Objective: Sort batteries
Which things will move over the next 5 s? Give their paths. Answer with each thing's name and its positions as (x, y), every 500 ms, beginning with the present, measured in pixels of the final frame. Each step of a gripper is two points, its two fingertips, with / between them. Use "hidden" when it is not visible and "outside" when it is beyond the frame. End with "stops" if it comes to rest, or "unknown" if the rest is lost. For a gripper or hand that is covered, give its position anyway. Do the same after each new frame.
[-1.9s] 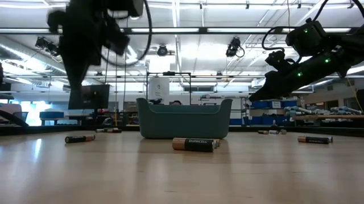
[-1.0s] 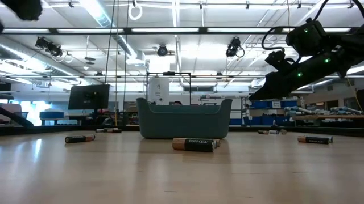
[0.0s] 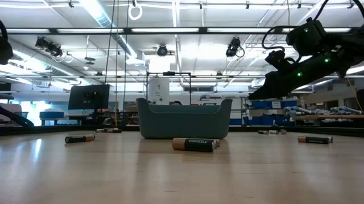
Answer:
robot's left gripper: outside outside outside outside outside (81, 55)/(81, 55) (136, 54)/(136, 54) (145, 65)/(144, 65) (133, 53)/(133, 53) stops
robot's right gripper: (249, 98)/(249, 98) (249, 98)/(249, 98) (249, 98)/(249, 98) (249, 98)/(249, 98) (248, 97)/(248, 96) (243, 90)/(243, 90) (233, 71)/(233, 71) (213, 73)/(213, 74) (203, 82)/(203, 85) (209, 116)/(208, 118) (202, 131)/(202, 132)

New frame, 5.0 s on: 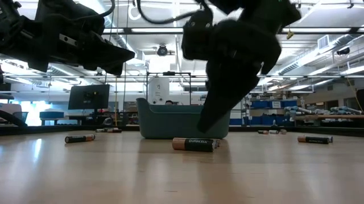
black and copper Duracell battery: (193, 144) (193, 144) (193, 144) (191, 145) (185, 147) (179, 149) (174, 151) (169, 153) (174, 151) (180, 149) (184, 148)
black and copper Duracell battery: (197, 144) (197, 144) (197, 144) (194, 145) (187, 146) (180, 148) (175, 150) (170, 151) (174, 150) (181, 148) (185, 147)
silver battery: (200, 143) (200, 143) (200, 143) (200, 143) hidden hidden hidden (184, 147) (185, 147) (185, 146) (185, 144)
black and copper Duracell battery: (204, 142) hidden hidden hidden hidden (210, 138) stops
robot's left gripper: (133, 55)/(133, 54) (134, 57)/(133, 57) (134, 57)/(133, 57) (134, 57)/(133, 57) (134, 57)/(133, 57) (134, 57)/(133, 57) (127, 51)/(127, 51) (125, 57)/(125, 57) stops
robot's right gripper: (202, 131)/(202, 132) (206, 147)/(206, 146) (208, 147)/(208, 146) (207, 142)/(207, 141) (208, 128)/(208, 128) (194, 117)/(197, 123) (186, 144)/(191, 146) (197, 156)/(199, 153) (203, 156)/(203, 154) (206, 164)/(206, 163) (195, 142)/(195, 142)

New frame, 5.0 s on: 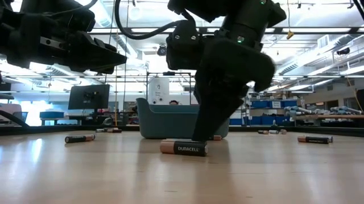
silver battery: (185, 144) (181, 109) (173, 107) hidden hidden hidden hidden hidden hidden hidden hidden
robot's left gripper: (125, 59)/(124, 59) (124, 60)/(124, 60) (124, 60)/(124, 60) (124, 62)/(124, 62) (124, 62)/(124, 62) (122, 67)/(122, 67) (123, 68)/(122, 67) (133, 64)/(133, 64) (146, 77)/(146, 76) (136, 93)/(136, 93) (122, 100)/(123, 100)
robot's right gripper: (195, 142)/(195, 142) (190, 105)/(190, 105) (180, 102)/(180, 101) (187, 128)/(187, 127) (185, 128)/(186, 128) (179, 90)/(178, 89) (209, 85)/(209, 85) (253, 96)/(254, 96) (247, 100)/(248, 100) (243, 95)/(244, 95) (235, 87)/(236, 88)

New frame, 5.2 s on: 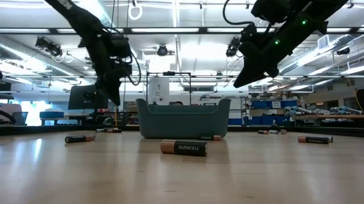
robot's left gripper: (118, 105)/(119, 105) (118, 117)/(119, 117) (112, 124)/(115, 125) (111, 129)/(113, 130) (111, 128)/(114, 129) (112, 128)/(115, 129) (112, 128)/(113, 129) (119, 123)/(121, 124) (116, 130)/(118, 132) (112, 130)/(115, 132) (109, 126)/(113, 128)
robot's right gripper: (234, 86)/(235, 87) (234, 85)/(234, 85) (234, 89)/(235, 89) (236, 95)/(237, 95) stops

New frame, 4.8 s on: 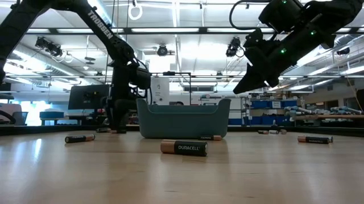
silver battery: (102, 130) (104, 130) (104, 130) (100, 130) (99, 130) (100, 130) (105, 131) (110, 131) (116, 131) (122, 131) (128, 131)
black and copper Duracell battery: (105, 130) (106, 130) (106, 130) (107, 130) (106, 130) (121, 124) (152, 76) (175, 34) (179, 18) (184, 1) hidden
robot's left gripper: (111, 127)/(114, 129) (108, 126)/(112, 128) (106, 130)/(111, 131) (108, 131)/(111, 132) (109, 131)/(109, 131) (121, 123)/(122, 124) (150, 84)/(150, 84) (181, 18)/(180, 16) outside outside outside
robot's right gripper: (234, 93)/(235, 93) (234, 93)/(235, 93) (234, 93)/(235, 93) (234, 93)/(235, 93) (234, 93)/(235, 93) (234, 93)/(235, 93) (234, 86)/(234, 86) (208, 36)/(209, 39) (187, 8)/(190, 16) outside/(186, 5) outside/(185, 3)

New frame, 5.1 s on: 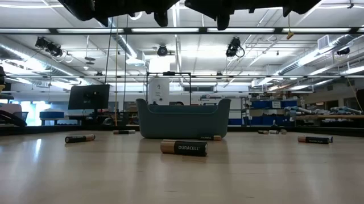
black and copper Duracell battery: hidden hidden hidden hidden (283, 35) (354, 52) hidden hidden hidden hidden hidden
robot's left gripper: outside outside outside outside (143, 17)/(139, 13) (85, 29)/(85, 28) (10, 17)/(9, 16) (23, 20)/(22, 19) (29, 19)/(28, 18) (32, 19)/(31, 18) (32, 19)/(31, 18)
robot's right gripper: outside/(185, 3) (184, 3)/(185, 6) (184, 4)/(185, 7) (211, 2)/(211, 5) (293, 59)/(291, 62) outside outside outside outside outside outside

